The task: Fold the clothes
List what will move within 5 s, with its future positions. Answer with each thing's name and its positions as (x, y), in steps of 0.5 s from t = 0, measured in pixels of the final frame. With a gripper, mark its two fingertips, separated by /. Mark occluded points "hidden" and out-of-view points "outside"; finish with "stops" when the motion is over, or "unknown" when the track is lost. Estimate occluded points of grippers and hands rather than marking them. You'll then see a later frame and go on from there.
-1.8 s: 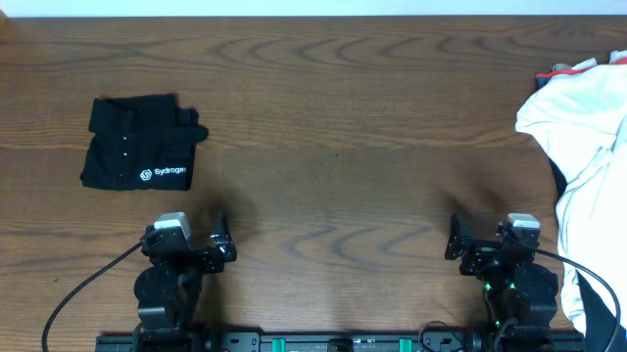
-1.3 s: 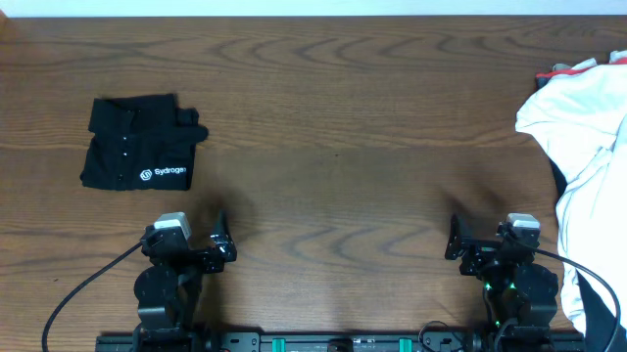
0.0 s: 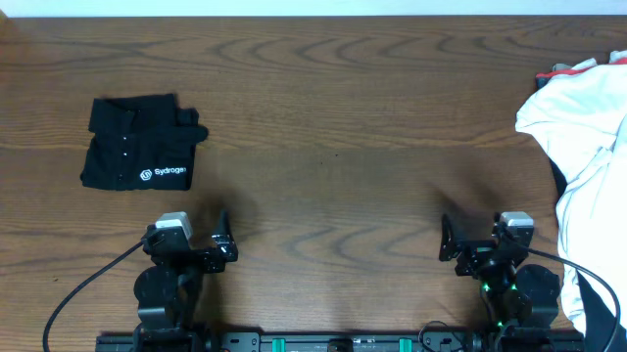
white T-shirt with robot print: (594, 172) (594, 172) (594, 172) (594, 172) (594, 172) (594, 172) (593, 167) (542, 175) (453, 193) (411, 201) (408, 203)
robot's left gripper: (179, 218)/(226, 214) (164, 190)/(216, 185) (170, 128)/(219, 114) (182, 138)/(229, 125) (194, 188)/(240, 172) (189, 189)/(236, 173) (183, 188)/(231, 174) (132, 160)/(188, 142) (89, 152)/(151, 130) (128, 141)/(184, 124) (227, 191)/(264, 190)
robot's right gripper: (443, 214)/(491, 213) (430, 205)/(474, 192) (446, 147)/(496, 148) (523, 136)/(565, 159) (528, 121)/(552, 144) (528, 113)/(538, 124) (511, 97)/(511, 97) (369, 82)/(369, 82) (239, 189)/(245, 183) (303, 143)/(337, 127) (402, 134)/(441, 135)

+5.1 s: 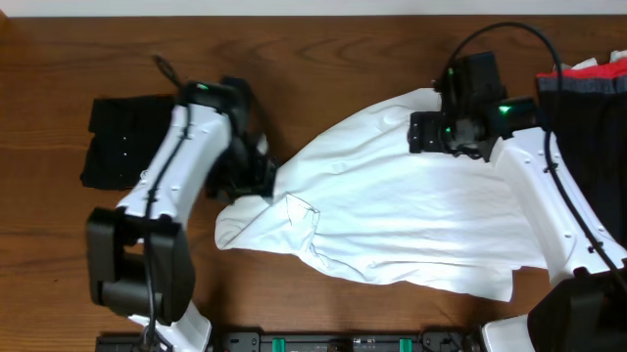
white T-shirt with robot print: (408, 203) (408, 203) (406, 204) (405, 204) (405, 204) (405, 204) (405, 204) (400, 201) (392, 195) (374, 195) (359, 195)
robot's left gripper: (237, 203)/(273, 204) (260, 219)/(291, 227) (270, 227)/(279, 230) (256, 219)/(281, 227) (265, 229)/(283, 237) (267, 231)/(271, 232) (257, 224)/(258, 224) (239, 190)/(240, 190) (200, 183)/(201, 183) (161, 181)/(162, 181) (136, 186)/(137, 185)
robot's right gripper: (409, 135)/(450, 138) (415, 138)/(457, 142) (415, 139)/(458, 142) (415, 139)/(458, 142) (415, 139)/(458, 143) (416, 140)/(459, 143) (418, 141)/(462, 145) (442, 185)/(478, 191) (438, 241)/(468, 251) (421, 255)/(446, 263) (424, 236)/(428, 237)

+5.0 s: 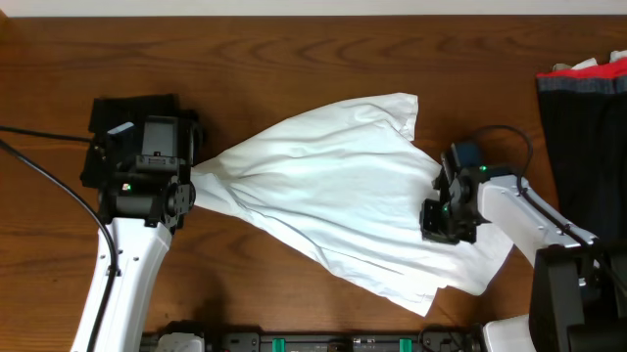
white T-shirt with robot print: (359, 195) (348, 177) (358, 162) (360, 163) (362, 163) (366, 166) (365, 167) (354, 165) (304, 153) (259, 173) (377, 219)
robot's left gripper: (136, 186)/(137, 185) (137, 185)/(138, 184) (146, 179)/(147, 179) (146, 177)/(147, 176) (146, 176)/(147, 175) (146, 176)/(147, 175) (147, 175)/(148, 174) (149, 174)/(150, 174) (107, 136)/(108, 135) outside outside
robot's right gripper: (424, 236)/(428, 237) (427, 171)/(427, 171) (428, 133)/(452, 141) (413, 189)/(436, 194) (405, 238)/(427, 241) (416, 246)/(450, 249) (439, 251)/(444, 251) (438, 249)/(438, 249) (468, 165)/(468, 165) (548, 110)/(548, 110) (589, 109)/(589, 109)

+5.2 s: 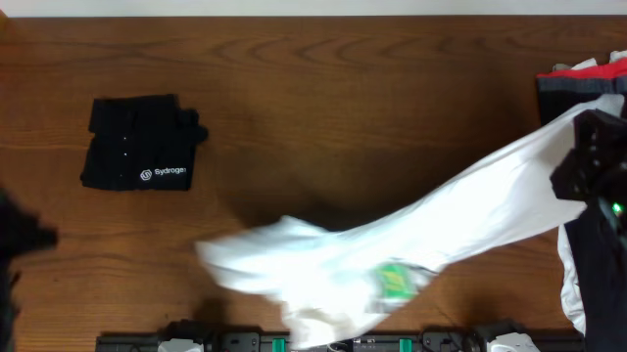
white T-shirt with robot print: (416, 235) (439, 221) (461, 208) (464, 204) (464, 203) (464, 204) (464, 205) (464, 205) (409, 196) (353, 188) (305, 182)
robot's left gripper: outside (147, 104)/(155, 103) (295, 170)/(305, 174) (347, 242)/(358, 247) (354, 261)/(375, 260) (358, 258)/(379, 250) (365, 253)/(376, 248) (367, 248)/(368, 247) (277, 143)/(278, 143) (173, 143)/(174, 143) (84, 134)/(86, 134)
robot's right gripper: (578, 107)/(578, 107) (542, 91)/(542, 91) (545, 94)/(545, 94) (545, 95)/(545, 95) (545, 95)/(545, 95) (545, 96)/(545, 96) (545, 96)/(545, 96) (548, 97)/(548, 97) (557, 108)/(557, 108) (576, 131)/(576, 131) (593, 142)/(593, 142)

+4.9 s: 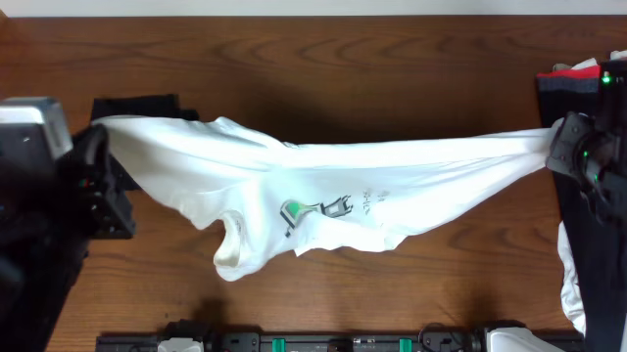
white T-shirt with robot print: (309, 183) (284, 178) (299, 173) (274, 121) (288, 153) (348, 149) (353, 41) (309, 78) (341, 112) (348, 119) (348, 119)
robot's left gripper: (96, 134)/(98, 134) outside (52, 38)/(54, 38) (34, 52)/(37, 52) outside outside outside (147, 64)/(151, 64) (119, 77)/(141, 80) (186, 124)/(201, 125) (181, 195)/(201, 193)
robot's right gripper: (589, 139)/(589, 139) (614, 171)/(614, 171) (590, 148)/(590, 148) (587, 91)/(587, 91) (620, 108)/(620, 108) (561, 24)/(561, 24) outside (540, 93)/(551, 94) (523, 114)/(561, 114) (477, 122)/(521, 125) (461, 159)/(508, 164)

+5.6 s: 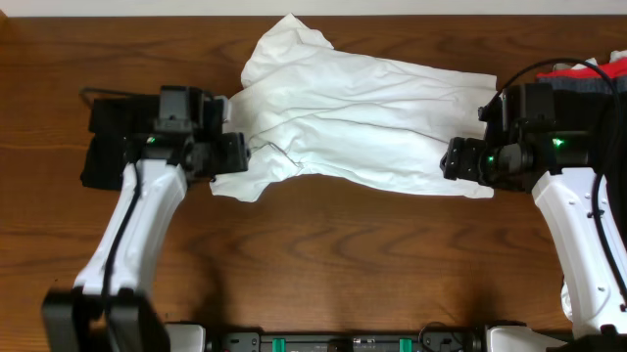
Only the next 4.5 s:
white T-shirt with robot print: (348, 119) (348, 119) (348, 119) (348, 119) (350, 120) (351, 126) (351, 126) (351, 128) (357, 147) (356, 153)
robot's left gripper: (229, 153)/(252, 151) (262, 148)/(280, 151) (256, 147)/(272, 149) (269, 154)/(275, 155) (255, 155)/(256, 155) (250, 181)/(251, 181) (250, 181)/(251, 181) (249, 186)/(250, 186) (248, 227)/(249, 227) (243, 245)/(255, 245)
robot's right gripper: (442, 162)/(481, 170) (442, 161)/(481, 170) (442, 161)/(480, 170) (443, 162)/(480, 170) (441, 164)/(482, 173) (428, 205)/(458, 216) (433, 208)/(455, 220) (455, 216)/(455, 216) (479, 244)/(479, 244) (497, 245)/(498, 246)

